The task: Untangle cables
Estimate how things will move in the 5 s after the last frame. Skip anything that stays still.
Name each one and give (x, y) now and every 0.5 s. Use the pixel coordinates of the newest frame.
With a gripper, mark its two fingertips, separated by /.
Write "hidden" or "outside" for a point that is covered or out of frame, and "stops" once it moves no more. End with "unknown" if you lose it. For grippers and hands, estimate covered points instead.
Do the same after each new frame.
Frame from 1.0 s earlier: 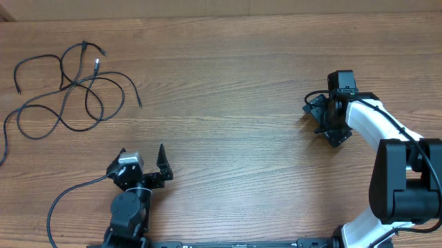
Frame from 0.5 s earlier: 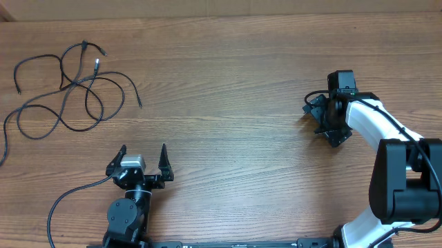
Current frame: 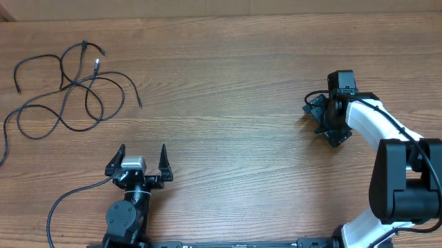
robot's right gripper: (309, 113)/(328, 137) (309, 113)/(329, 137) (309, 113)/(328, 137) (309, 113)/(328, 137) (309, 109)/(328, 133) (329, 84)/(348, 112) (344, 109)/(370, 133) (344, 129)/(369, 149) (353, 132)/(382, 137) (363, 135)/(404, 132) (351, 135)/(395, 129)

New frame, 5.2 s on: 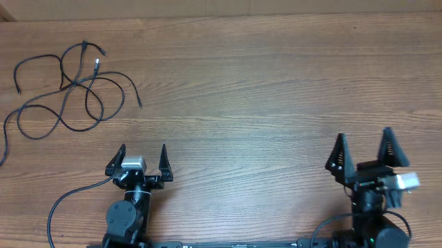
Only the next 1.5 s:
robot's right gripper: (342, 135)/(384, 129) (319, 139)/(352, 139) stops

